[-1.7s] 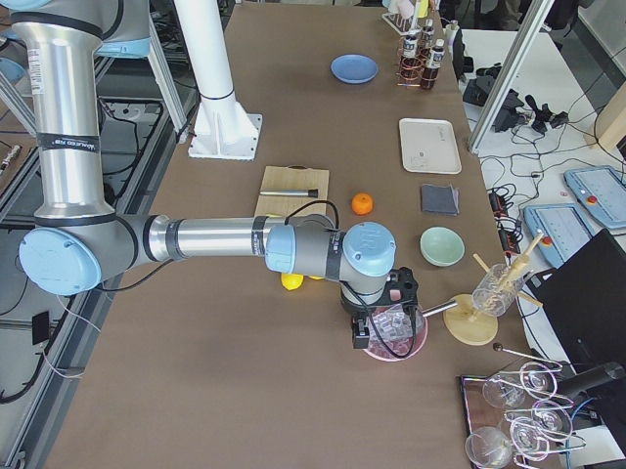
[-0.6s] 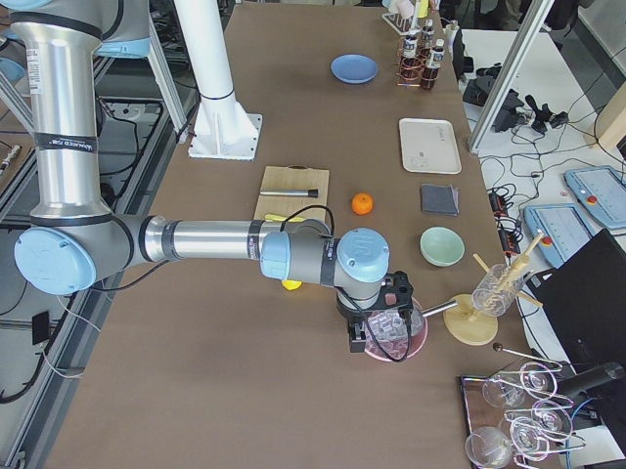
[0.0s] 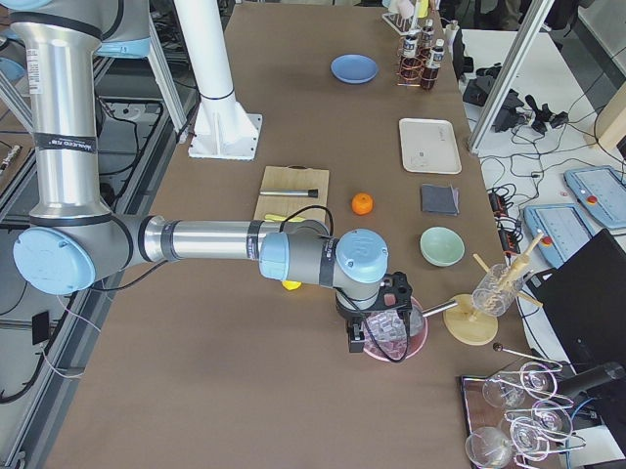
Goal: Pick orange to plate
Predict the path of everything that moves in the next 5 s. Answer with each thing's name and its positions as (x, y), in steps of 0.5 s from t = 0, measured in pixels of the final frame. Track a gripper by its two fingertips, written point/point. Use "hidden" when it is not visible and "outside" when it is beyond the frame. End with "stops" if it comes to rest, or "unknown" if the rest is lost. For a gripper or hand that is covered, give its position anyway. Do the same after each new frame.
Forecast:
left gripper: (356, 352)/(356, 338) (357, 350)/(357, 337) (359, 349)/(359, 335) (360, 348)/(360, 334) (360, 347)/(360, 333) (361, 345)/(361, 332) (368, 322)/(368, 309) (377, 289)/(376, 277) (379, 275)/(378, 263) (377, 266)/(376, 255) (376, 258)/(375, 247)
right gripper: outside outside outside outside outside outside outside (355, 20)/(355, 16) (355, 30)/(355, 26) (354, 45)/(354, 41) (354, 59)/(354, 55)

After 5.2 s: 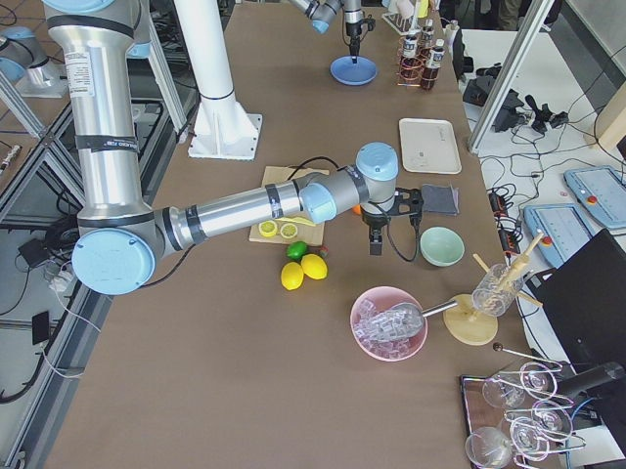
blue plate: (354, 69) (354, 68) (355, 78) (355, 91) (355, 103) (339, 121) (331, 132) (331, 135) (331, 139) stops
orange: (362, 203) (362, 203) (362, 203) (362, 203) (362, 203) (362, 203) (362, 203) (362, 204) (362, 204) (363, 198) (364, 182)
left gripper: (376, 255)/(375, 244) (376, 251)/(375, 240) (375, 233)/(375, 223) (375, 213)/(375, 204) (374, 196)/(374, 187) (372, 201)/(372, 192) (370, 206)/(370, 196) (367, 209)/(367, 199) (365, 212)/(365, 201) (363, 208)/(363, 197) (365, 191)/(365, 181)
right gripper: (354, 64)/(354, 60) (358, 56)/(358, 53) (357, 66)/(357, 63) (356, 78)/(356, 75) (354, 91)/(354, 88) (338, 108)/(338, 105) (333, 117)/(333, 113) (342, 113)/(341, 108) (351, 109)/(350, 104) (359, 102)/(357, 96) (363, 90)/(361, 84)

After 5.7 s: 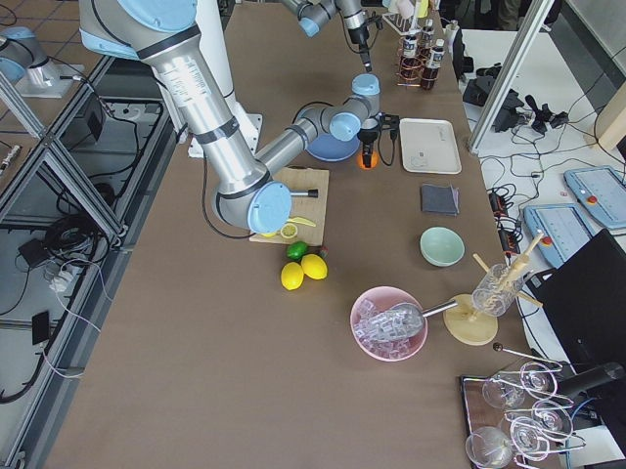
orange: (367, 159) (354, 150) (341, 140) (335, 139) stops
left gripper: (367, 166)/(367, 157) (353, 156)/(354, 148) (339, 147)/(341, 139) (333, 146)/(334, 137) (334, 145)/(335, 136) (343, 139)/(343, 131) (354, 178)/(353, 169) (366, 237)/(364, 227) (363, 290)/(361, 278) (342, 337)/(341, 323) (335, 349)/(335, 335)
right gripper: (369, 72)/(368, 67) (366, 55)/(366, 50) (363, 37)/(363, 32) (362, 33)/(362, 28) (362, 30)/(362, 25) (361, 21)/(361, 16) outside outside outside outside outside

